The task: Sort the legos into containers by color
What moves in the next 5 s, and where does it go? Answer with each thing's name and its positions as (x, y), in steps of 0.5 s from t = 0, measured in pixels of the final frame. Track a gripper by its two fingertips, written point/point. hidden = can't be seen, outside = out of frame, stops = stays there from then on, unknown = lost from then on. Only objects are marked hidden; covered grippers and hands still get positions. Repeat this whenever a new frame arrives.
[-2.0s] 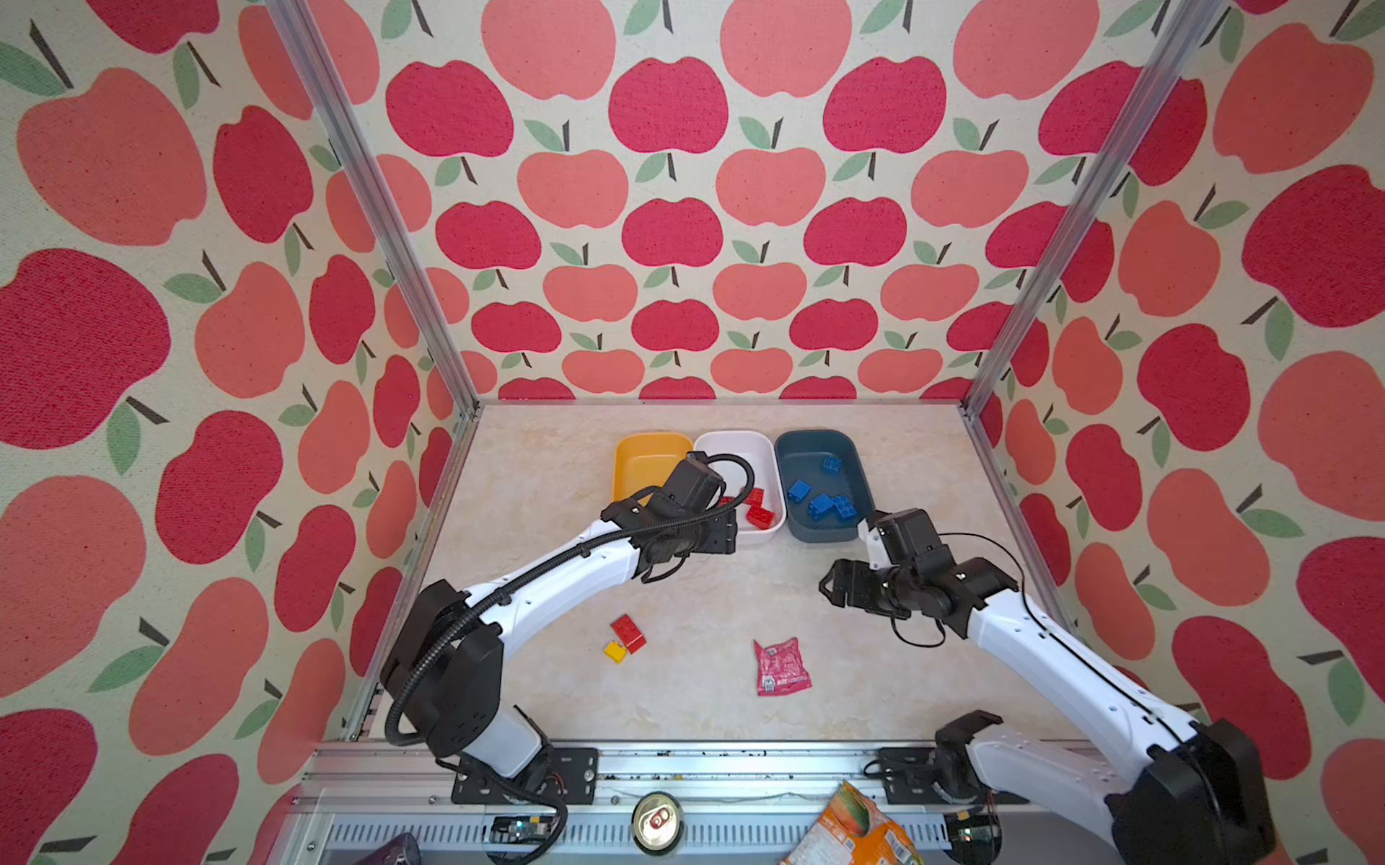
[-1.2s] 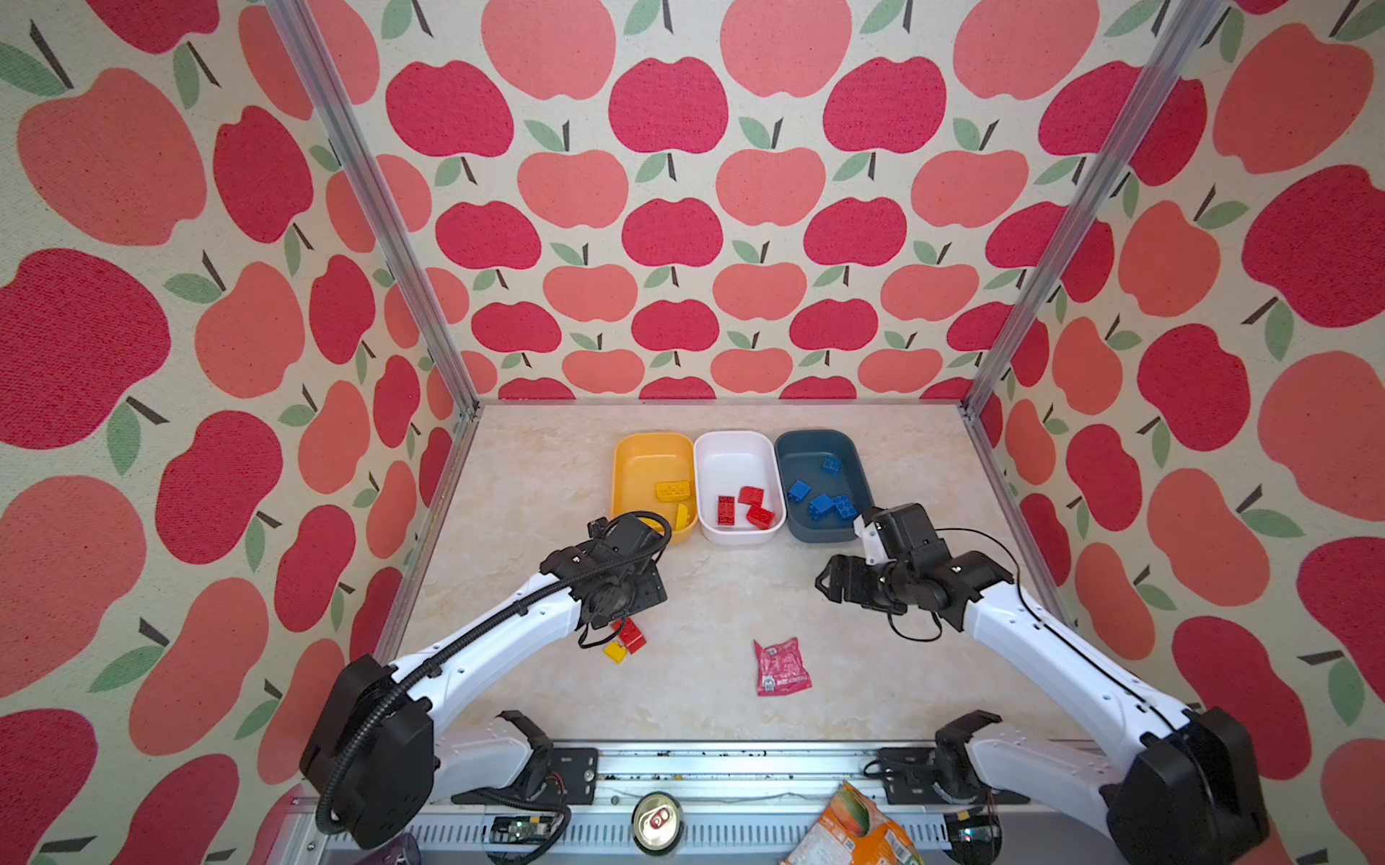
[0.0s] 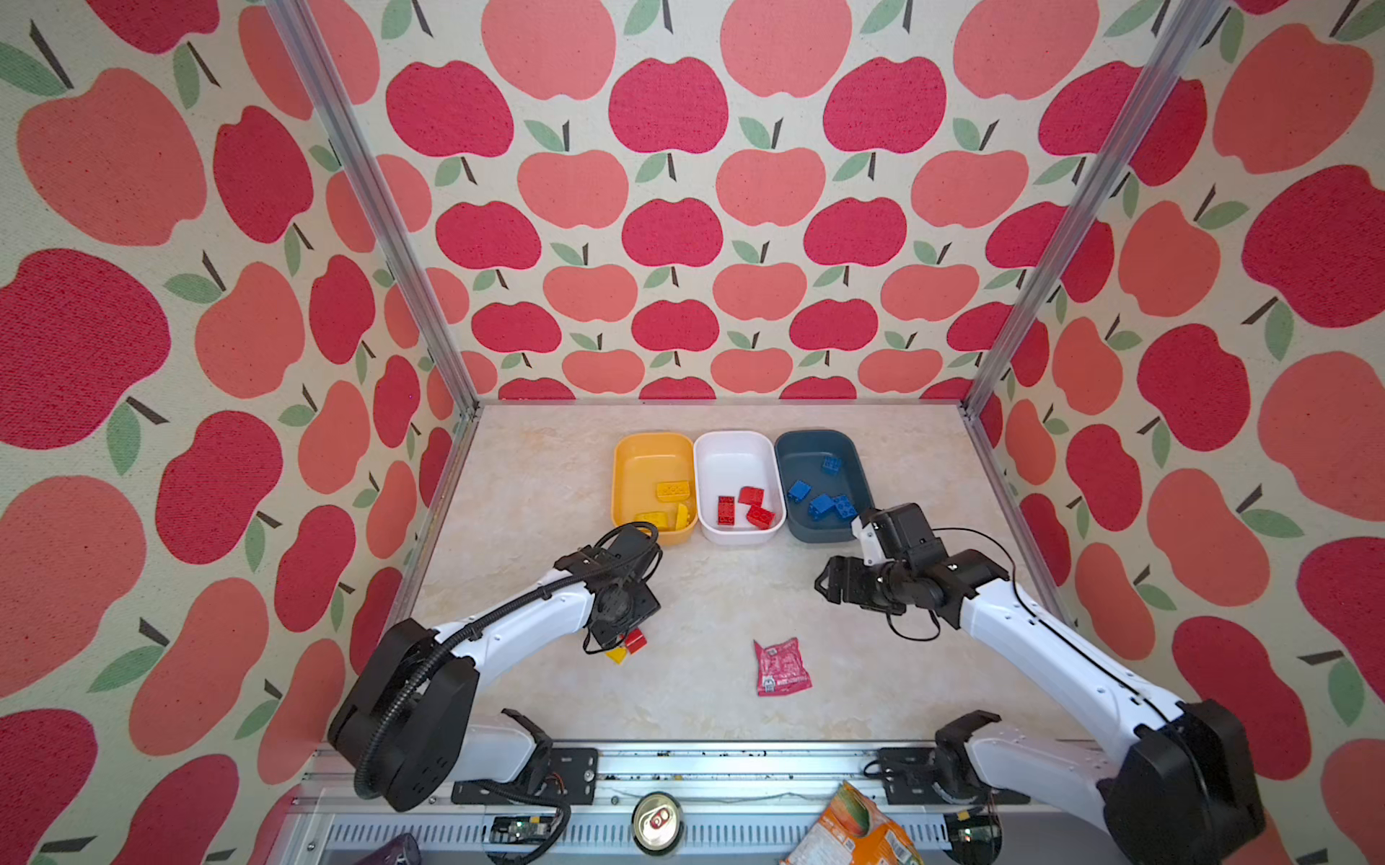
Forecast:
red lego brick: (628, 634) (628, 634) (629, 635) (631, 635) (640, 617) (668, 571) (709, 510) (730, 478) stops
left gripper: (612, 638)/(651, 614) (612, 638)/(651, 614) (615, 639)/(646, 620) (618, 639)/(644, 622) (628, 622)/(654, 605) (656, 574)/(683, 561) (697, 511)/(724, 503) (718, 477)/(744, 471) (717, 471)/(752, 467) (704, 487)/(741, 483) (681, 520)/(718, 512)

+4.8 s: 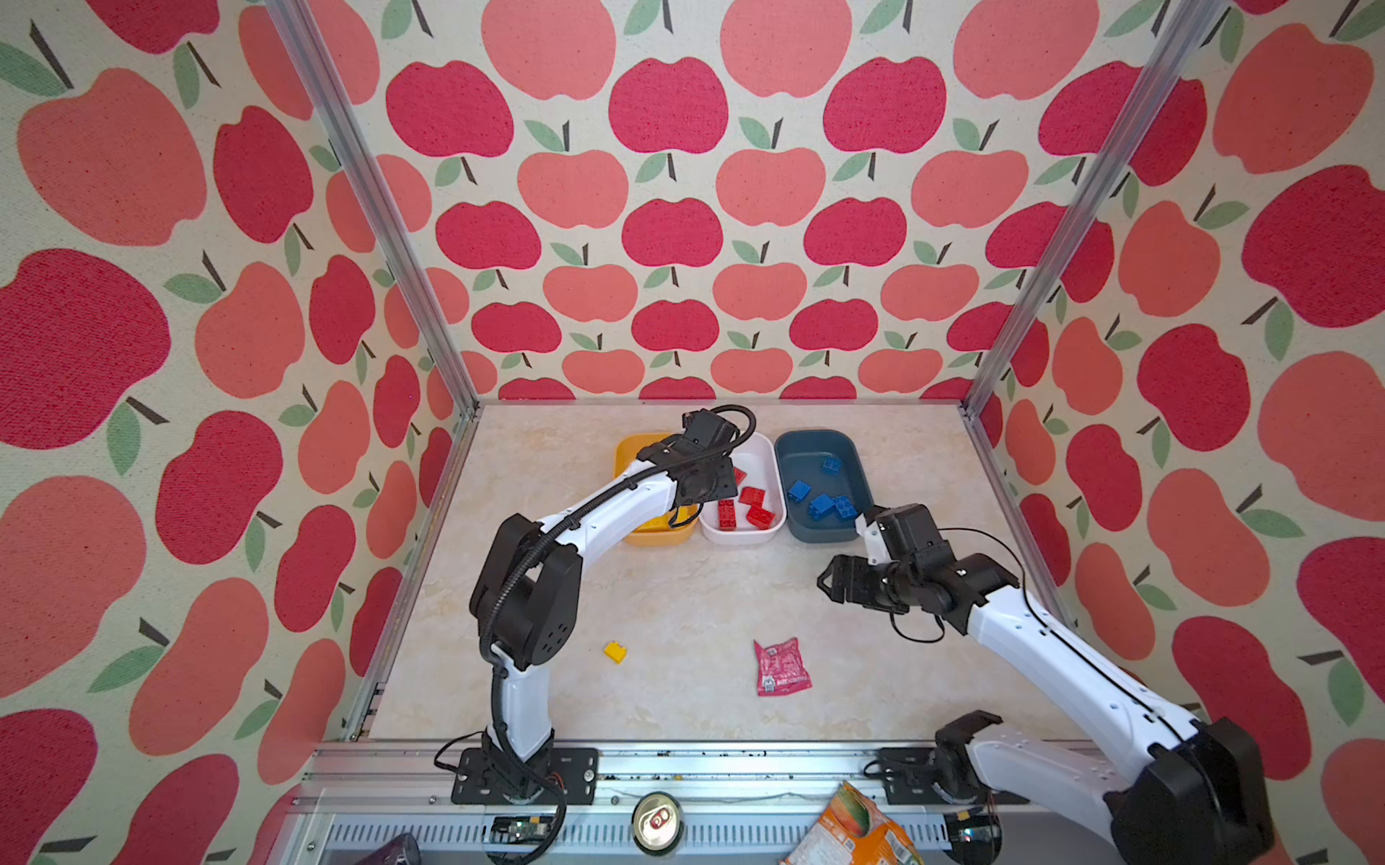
left gripper: (697, 497)/(734, 493) (658, 554)/(694, 540) (623, 606)/(657, 584) (605, 640)/(637, 615) (599, 656)/(632, 627) (600, 660)/(631, 632) (603, 659)/(629, 635) (608, 653)/(629, 634) (610, 620)/(632, 601) (615, 557)/(637, 541) (622, 512)/(648, 498)

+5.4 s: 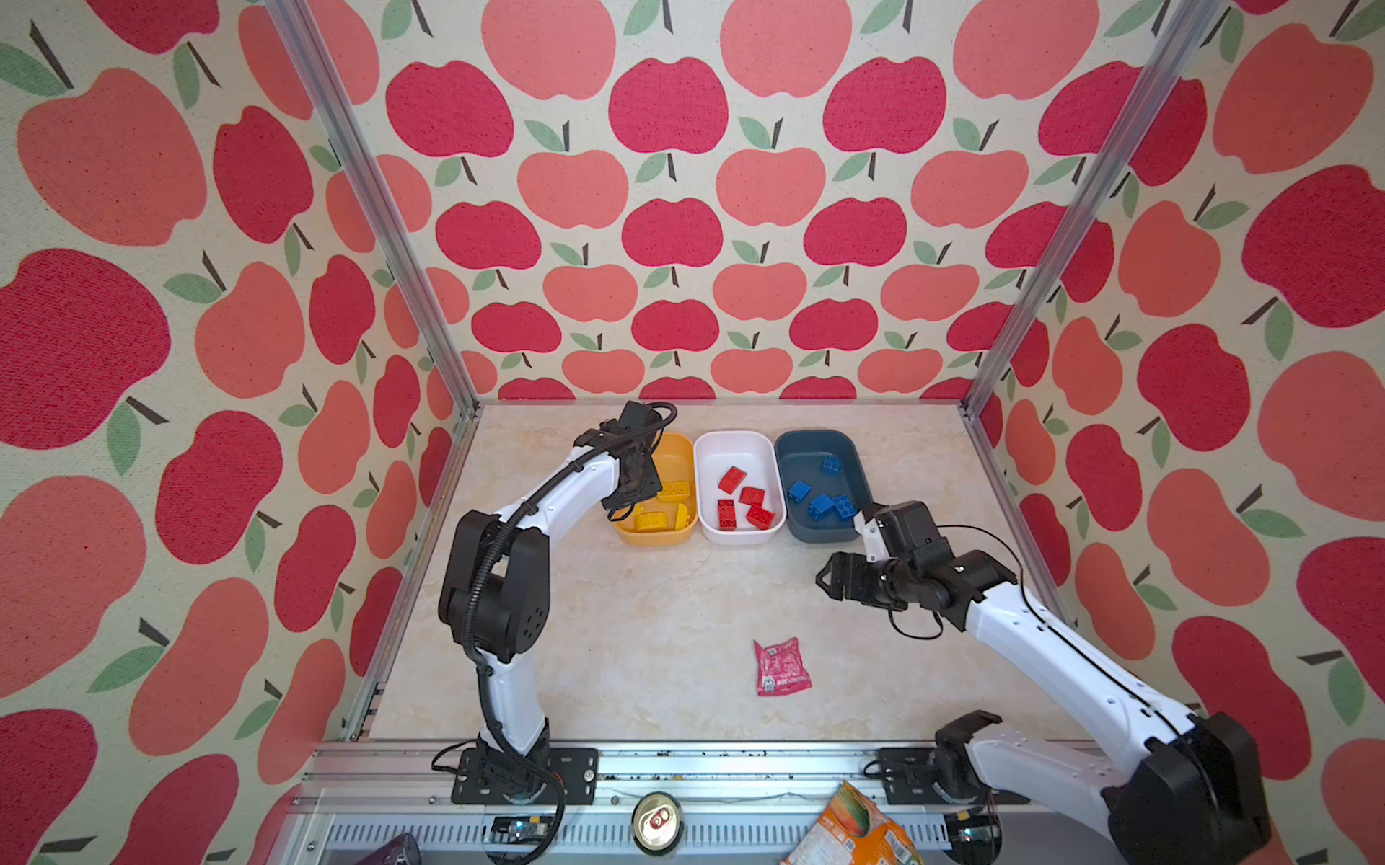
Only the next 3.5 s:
left gripper: (619, 508)/(651, 493) (617, 510)/(654, 495) (604, 528)/(643, 517) (559, 531)/(598, 522) (525, 533)/(566, 526) (516, 536)/(558, 529) stops
right gripper: (816, 577)/(829, 597) (816, 577)/(829, 597) (833, 547)/(844, 569) (858, 515)/(862, 542) (868, 514)/(868, 542) (870, 517)/(870, 544) stops

